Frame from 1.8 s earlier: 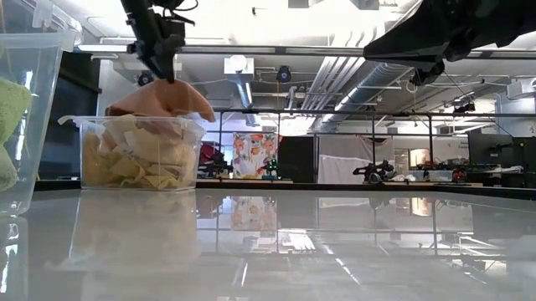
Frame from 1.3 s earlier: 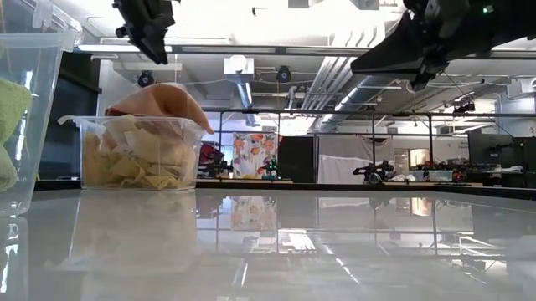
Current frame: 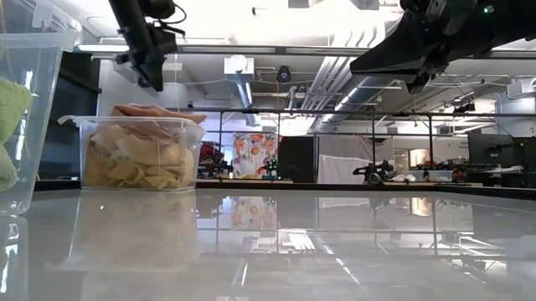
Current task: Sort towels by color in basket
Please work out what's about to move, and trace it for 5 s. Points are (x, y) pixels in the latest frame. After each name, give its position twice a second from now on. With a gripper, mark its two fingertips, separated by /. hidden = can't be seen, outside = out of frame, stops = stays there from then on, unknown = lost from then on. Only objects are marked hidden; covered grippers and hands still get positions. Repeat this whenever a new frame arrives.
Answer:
pink towel: (154, 125) (150, 136) stops
robot's left gripper: (159, 92)/(160, 92) (141, 143)/(142, 143) (151, 104)/(152, 104) (171, 134)/(172, 134) (164, 104)/(166, 104) (138, 135)/(139, 135) (136, 122)/(137, 122) (177, 133)/(178, 133) (172, 123)/(172, 123) (146, 140)/(146, 140) (147, 122)/(147, 122)

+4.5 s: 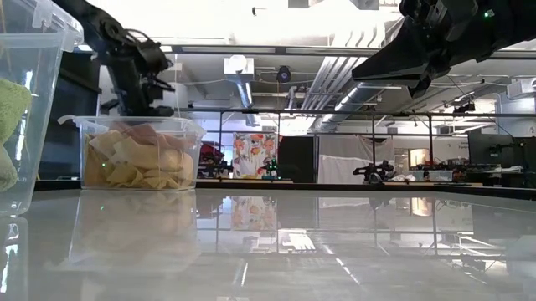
robot's left gripper: (146, 140)/(146, 140) (147, 122)/(147, 122) (161, 66)/(161, 66) (138, 45)/(138, 45) (130, 33)/(130, 33) (139, 45)/(139, 45) (137, 72)/(137, 72) (138, 80)/(138, 80) stops
robot's right gripper: (352, 75)/(352, 77) (353, 64)/(353, 66) (418, 8)/(416, 10) (408, 53)/(407, 55) (421, 65)/(419, 67) (425, 63)/(423, 65) (426, 65)/(425, 66) (422, 96)/(421, 96) (431, 97)/(431, 97) (424, 78)/(424, 78) (424, 78)/(424, 78)

